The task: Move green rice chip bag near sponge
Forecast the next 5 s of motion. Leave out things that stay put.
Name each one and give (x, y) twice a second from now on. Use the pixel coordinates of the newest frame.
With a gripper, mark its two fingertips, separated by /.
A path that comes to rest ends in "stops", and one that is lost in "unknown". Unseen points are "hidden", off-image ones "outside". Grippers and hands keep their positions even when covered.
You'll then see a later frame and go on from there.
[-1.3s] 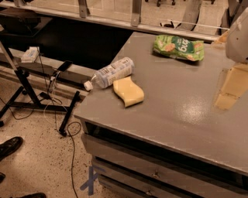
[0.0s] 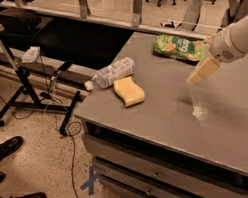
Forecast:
green rice chip bag: (179, 48) (179, 48) (179, 48) (179, 48) (179, 48) (177, 48) (177, 49) (183, 55) (193, 67) (201, 81) (208, 96)
robot gripper: (188, 82)/(205, 40) (182, 67)/(205, 32) (175, 61)/(199, 32) (169, 61)/(189, 36) (166, 60)/(184, 38) (169, 54)/(180, 41) (173, 50)/(177, 44) (182, 52)/(185, 48) (194, 61)/(196, 56) (200, 76)/(201, 72) (205, 92)/(207, 87)

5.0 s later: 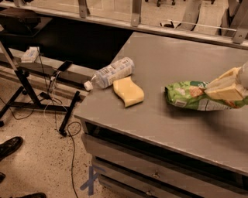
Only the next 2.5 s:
green rice chip bag: (208, 96) (190, 100) (175, 100) (166, 99) (162, 97) (159, 96)
yellow sponge: (129, 92) (129, 92) (123, 91) (117, 90) (115, 90) (113, 90)
clear plastic water bottle: (111, 73) (111, 73) (109, 73) (107, 72) stops
robot gripper: (205, 92)/(207, 87) (188, 99)/(190, 94) (174, 101)/(176, 96) (164, 101)/(167, 95) (163, 107)/(165, 94) (162, 113)/(163, 94)

